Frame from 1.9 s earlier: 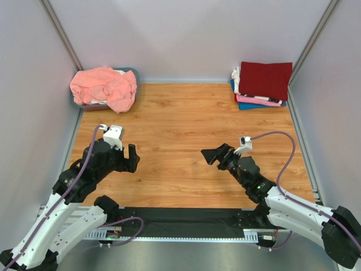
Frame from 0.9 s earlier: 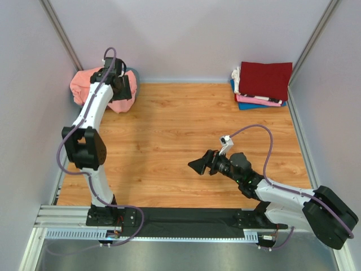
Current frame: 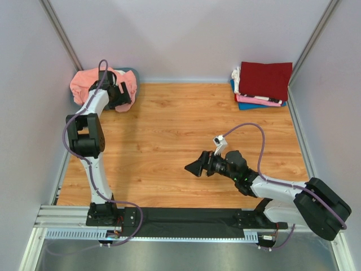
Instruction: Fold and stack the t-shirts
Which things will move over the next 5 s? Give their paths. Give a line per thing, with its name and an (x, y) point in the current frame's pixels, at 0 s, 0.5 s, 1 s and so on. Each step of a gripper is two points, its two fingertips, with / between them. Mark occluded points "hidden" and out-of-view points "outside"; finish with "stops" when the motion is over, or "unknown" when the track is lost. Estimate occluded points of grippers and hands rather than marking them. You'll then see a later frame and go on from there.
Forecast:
salmon pink t-shirt: (105, 88) (107, 87) (123, 87) (144, 116) (147, 120) (147, 120) (147, 120) (147, 120) (173, 102) (202, 148) (212, 155)
robot's left gripper: (116, 108)/(130, 103) (125, 108)/(125, 108) (117, 63)/(117, 63) (159, 94)/(178, 96) (140, 127)/(159, 131) (122, 152)/(142, 156) (122, 154)/(141, 158) (121, 153)/(141, 157) (117, 152)/(138, 155) (127, 155)/(145, 157) (153, 149)/(169, 150)
robot's right gripper: (185, 167)/(195, 164) (184, 167)/(195, 164) (184, 166)/(194, 163) (227, 142)/(243, 144) (203, 164)/(220, 165) (180, 159)/(195, 158) (186, 152)/(196, 154) (189, 153)/(189, 153) (176, 92)/(176, 92) (240, 113)/(240, 113) (253, 130)/(253, 130)

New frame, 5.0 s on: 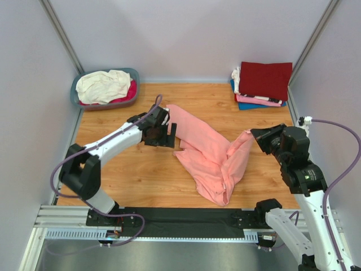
salmon pink t-shirt: (213, 155) (213, 155) (203, 154) (192, 151) (192, 157) (194, 160) (195, 161) (195, 161) (195, 161) (200, 156) (211, 148)
robot's left gripper: (157, 145)/(174, 147) (169, 137)/(181, 135) (173, 127)/(173, 127) (149, 95)/(149, 95) (136, 127)/(152, 125) (138, 133)/(151, 132) (145, 144)/(153, 143) (145, 146)/(153, 145) (149, 148)/(149, 148) (146, 114)/(146, 114) (100, 123)/(100, 123)
robot's right gripper: (253, 130)/(253, 130) (247, 133)/(247, 133) (247, 135)/(247, 135) (259, 138)/(259, 138) (248, 135)/(248, 135) (244, 137)/(244, 137) (244, 141)/(244, 141) (244, 141)/(244, 141) (245, 141)/(245, 141) (253, 131)/(253, 131) (339, 146)/(339, 146)

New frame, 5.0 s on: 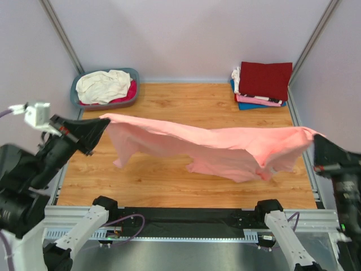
salmon pink t-shirt: (212, 146) (198, 179) (191, 156) (184, 150) stops
robot's left gripper: (108, 116)/(108, 116) (68, 129)/(68, 129) (122, 97)/(122, 97) (120, 117)/(134, 111) (121, 136)/(136, 134) (118, 142)/(133, 141) (118, 142)/(133, 141) (119, 142)/(133, 141) (119, 143)/(134, 142) (122, 144)/(136, 142) (117, 170)/(128, 160)
robot's right gripper: (320, 133)/(320, 133) outside (244, 76)/(245, 76) (218, 98)/(232, 102) (214, 100)/(224, 104) (213, 103)/(223, 106) (215, 107)/(220, 109) (213, 103)/(213, 103) (198, 84)/(203, 91) (201, 64)/(210, 73) (208, 115)/(222, 122)

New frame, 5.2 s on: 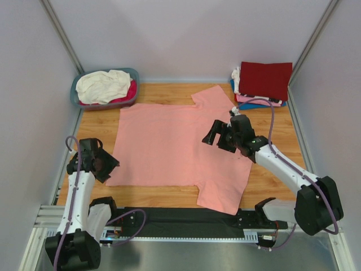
salmon pink t-shirt: (185, 148) (185, 148) (185, 148) (185, 148) (185, 148) (185, 148) (185, 148) (185, 148) (185, 148) (185, 145) (184, 139)
robot's left gripper: (110, 176)/(118, 165) (110, 189)/(121, 180) (107, 185)/(116, 176) (113, 178)/(114, 178) (116, 175)/(116, 175) (119, 184)/(129, 175) (120, 185)/(126, 180) (124, 179)/(124, 179) (126, 174)/(126, 174) (124, 178)/(124, 178) (123, 155)/(123, 155)
robot's right gripper: (204, 140)/(219, 145) (203, 150)/(218, 154) (202, 149)/(216, 154) (204, 150)/(219, 154) (217, 158)/(232, 164) (215, 192)/(235, 195) (217, 191)/(236, 194) (224, 196)/(240, 199) (229, 205)/(234, 205) (229, 182)/(229, 182) (230, 150)/(230, 150)

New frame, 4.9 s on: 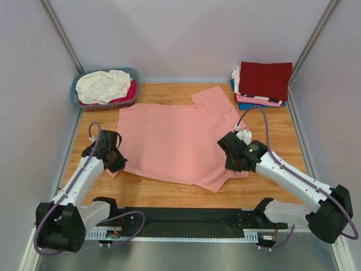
salmon pink t-shirt: (184, 141) (184, 132) stops
robot's left gripper: (123, 167)/(123, 167) (126, 150)/(126, 150) (128, 144)/(128, 144) (123, 136)/(131, 133) (115, 132)/(125, 131) (113, 149)/(122, 148) (115, 147)/(124, 147) stops
robot's right gripper: (232, 167)/(232, 167) (231, 137)/(231, 137) (233, 130)/(233, 130) (236, 134)/(238, 135) (231, 130)/(246, 135) (214, 142)/(222, 146) (214, 143)/(222, 148) (214, 144)/(221, 148) (215, 142)/(219, 144) (216, 135)/(216, 135) (204, 113)/(214, 117)

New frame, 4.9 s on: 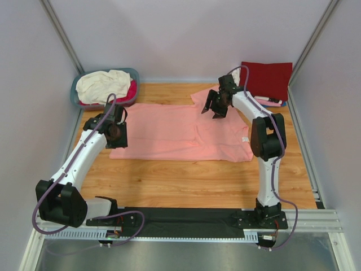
salmon pink t-shirt: (184, 130) (184, 130) (184, 130) (184, 130) (184, 129) (184, 128) (186, 133) (188, 142) (188, 147) stops
robot's left gripper: (116, 147)/(124, 146) (114, 149)/(129, 147) (114, 160)/(125, 154) (111, 162)/(120, 155) (110, 163)/(119, 157) (115, 155)/(115, 155) (115, 156)/(115, 156) (114, 162)/(114, 162) (105, 164)/(117, 153) (101, 156)/(115, 149) (101, 155)/(115, 149)
robot's right gripper: (204, 113)/(213, 117) (227, 130)/(241, 138) (239, 164)/(248, 172) (245, 156)/(247, 158) (245, 156)/(245, 157) (243, 156)/(243, 156) (248, 159)/(248, 159) (252, 167)/(253, 167) (255, 162)/(265, 181) (230, 109)/(245, 118) (218, 93)/(233, 97)

